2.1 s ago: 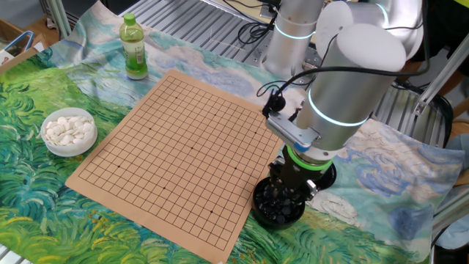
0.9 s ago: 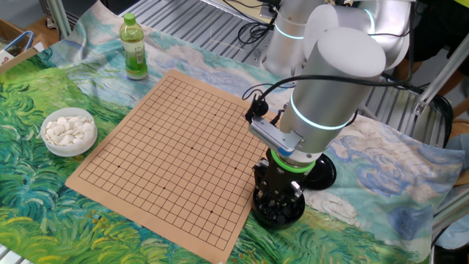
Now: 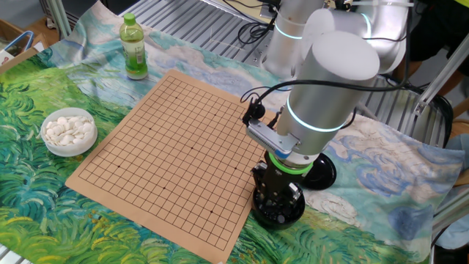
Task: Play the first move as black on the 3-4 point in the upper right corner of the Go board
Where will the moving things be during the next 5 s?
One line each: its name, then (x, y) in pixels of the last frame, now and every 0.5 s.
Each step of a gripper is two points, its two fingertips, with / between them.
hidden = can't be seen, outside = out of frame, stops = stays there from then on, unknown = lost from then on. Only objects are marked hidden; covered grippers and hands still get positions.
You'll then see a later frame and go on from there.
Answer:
black Go stone: (273, 202) (273, 204) (273, 203) (275, 200) (276, 197) (277, 197) (277, 197) (277, 196) (275, 195) (264, 190) (247, 183)
gripper: (272, 204)/(266, 200) (270, 203)/(269, 202) (273, 201)/(272, 200) (279, 199)/(278, 199) (282, 196)/(281, 196) (283, 196)/(282, 195) (282, 197)/(282, 196) (282, 195)/(281, 195) (277, 194)/(276, 193) (268, 189)/(267, 188) (251, 183)/(250, 182)

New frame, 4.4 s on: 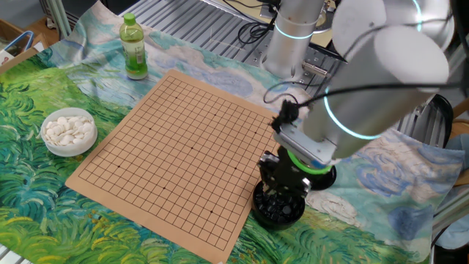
black Go stone: (267, 191) (251, 184) (234, 177) (218, 171) (206, 168) (199, 165) stops
gripper: (270, 190)/(269, 189) (255, 183)/(254, 183) (236, 178)/(235, 177) (218, 171)/(217, 170) (204, 169)/(202, 168) (201, 166)/(200, 165) stops

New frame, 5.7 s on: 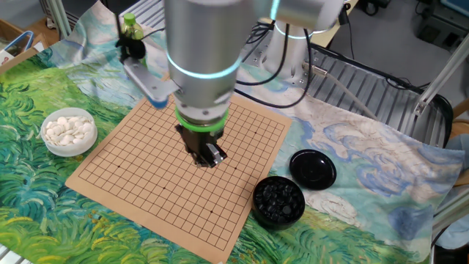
black Go stone: (197, 164) (182, 158) (161, 151) (150, 146) (144, 141) stops
gripper: (200, 165)/(199, 164) (182, 160)/(182, 159) (160, 151)/(159, 150) (149, 145)/(148, 144) (144, 142)/(143, 142) stops

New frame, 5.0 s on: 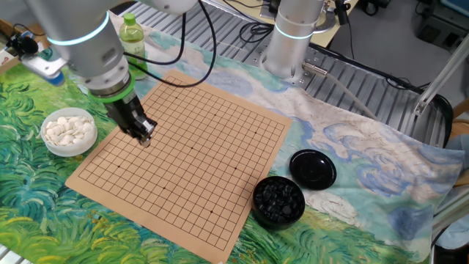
black Go stone: (146, 143) (146, 143) (146, 143) (139, 145) (124, 148) (108, 151) (100, 153) (93, 156) (97, 158) (99, 162) (101, 166)
gripper: (145, 145)/(144, 144) (146, 144)/(145, 143) (148, 144)/(147, 143) (135, 147)/(134, 147) (120, 150)/(119, 150) (105, 153)/(104, 153) (101, 152)/(100, 152) (95, 158)/(93, 157) (98, 160)/(97, 160) (98, 164)/(97, 164) (101, 168)/(100, 168)

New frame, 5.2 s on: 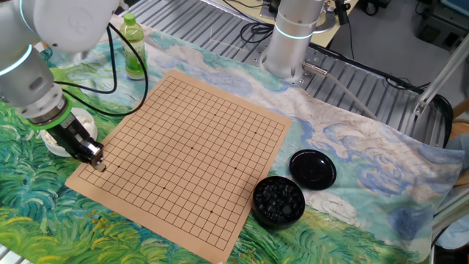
black Go stone: (101, 167) (104, 167) (107, 167) (112, 167) (110, 168) (110, 168) (110, 168) (109, 169) (110, 168) (110, 173) (110, 174)
gripper: (102, 168)/(101, 168) (105, 168)/(104, 167) (109, 169)/(109, 168) (109, 170)/(108, 169) (112, 167)/(111, 167) (109, 169)/(108, 169) (110, 169)/(109, 168) (112, 167)/(112, 166) (109, 170)/(108, 169) (112, 175)/(111, 175) (111, 174)/(110, 174)

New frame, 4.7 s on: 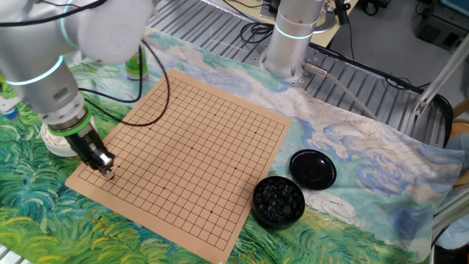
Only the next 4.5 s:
gripper: (109, 176)/(109, 176) (111, 174)/(110, 173) (110, 175)/(110, 174) (111, 176)/(111, 175) (112, 175)/(112, 175) (111, 176)/(111, 176) (114, 177)/(109, 173) (120, 173)/(107, 162) (119, 161)/(109, 154) (121, 154)/(121, 154)

